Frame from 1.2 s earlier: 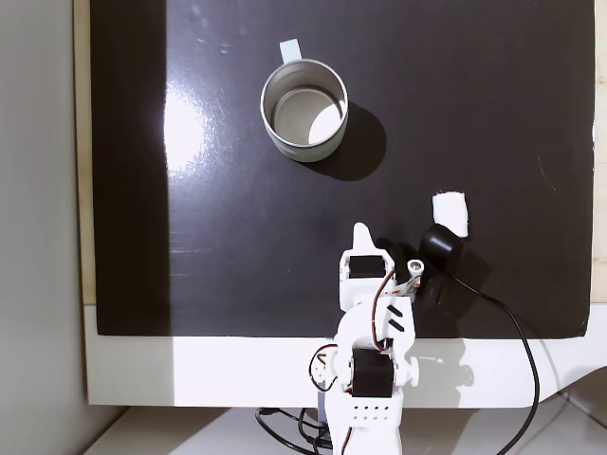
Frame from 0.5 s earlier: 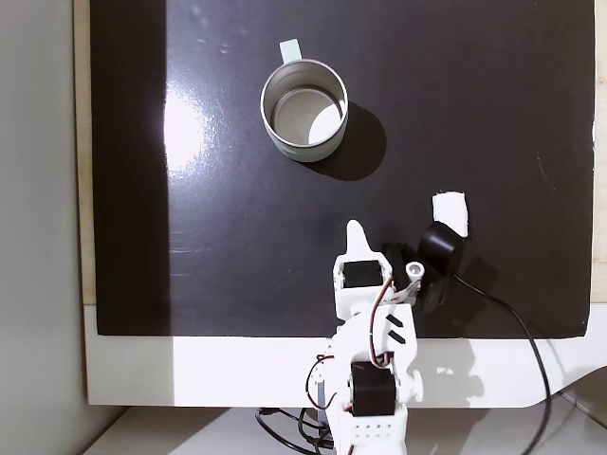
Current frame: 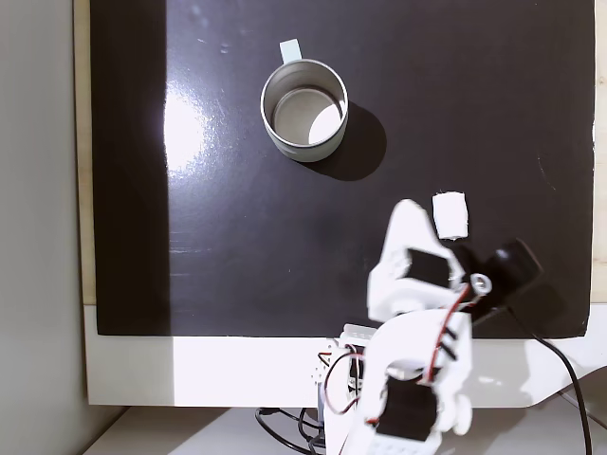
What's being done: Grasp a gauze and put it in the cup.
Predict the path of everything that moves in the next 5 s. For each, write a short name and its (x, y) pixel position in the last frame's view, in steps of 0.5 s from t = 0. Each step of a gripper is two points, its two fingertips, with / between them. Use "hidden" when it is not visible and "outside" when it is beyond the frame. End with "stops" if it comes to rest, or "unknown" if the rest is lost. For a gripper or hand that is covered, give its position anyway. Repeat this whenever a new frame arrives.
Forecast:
white gauze roll: (451, 215) (451, 215) (451, 215) (451, 215) (451, 215) (451, 215) (451, 215) (446, 222) (447, 212) (427, 180) (364, 130)
gripper: (410, 199)/(410, 199) (458, 201)/(462, 199) (461, 213)/(515, 199) (439, 212)/(503, 176) (437, 231)/(495, 200) (432, 227)/(485, 198) (432, 227)/(471, 207) (442, 232)/(448, 229) (447, 216)/(453, 211) (436, 186)/(443, 180) (379, 134)/(384, 126)

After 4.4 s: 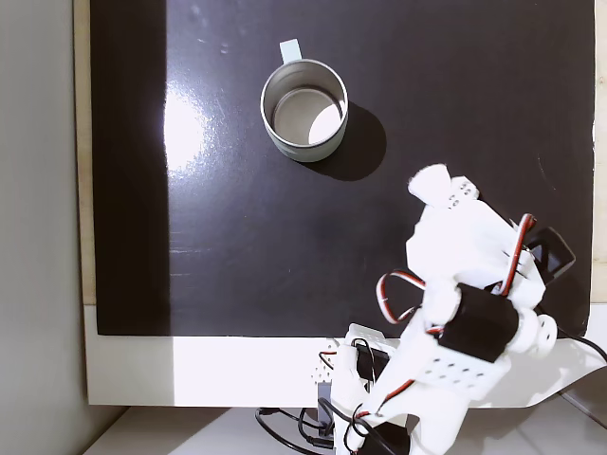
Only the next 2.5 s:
white gauze roll: (439, 191) (377, 140) (340, 110) hidden hidden hidden
gripper: (440, 193)/(447, 187) (390, 146)/(395, 138) (344, 101)/(347, 92) (313, 83)/(315, 74) (292, 97)/(293, 88) (297, 108)/(299, 76)

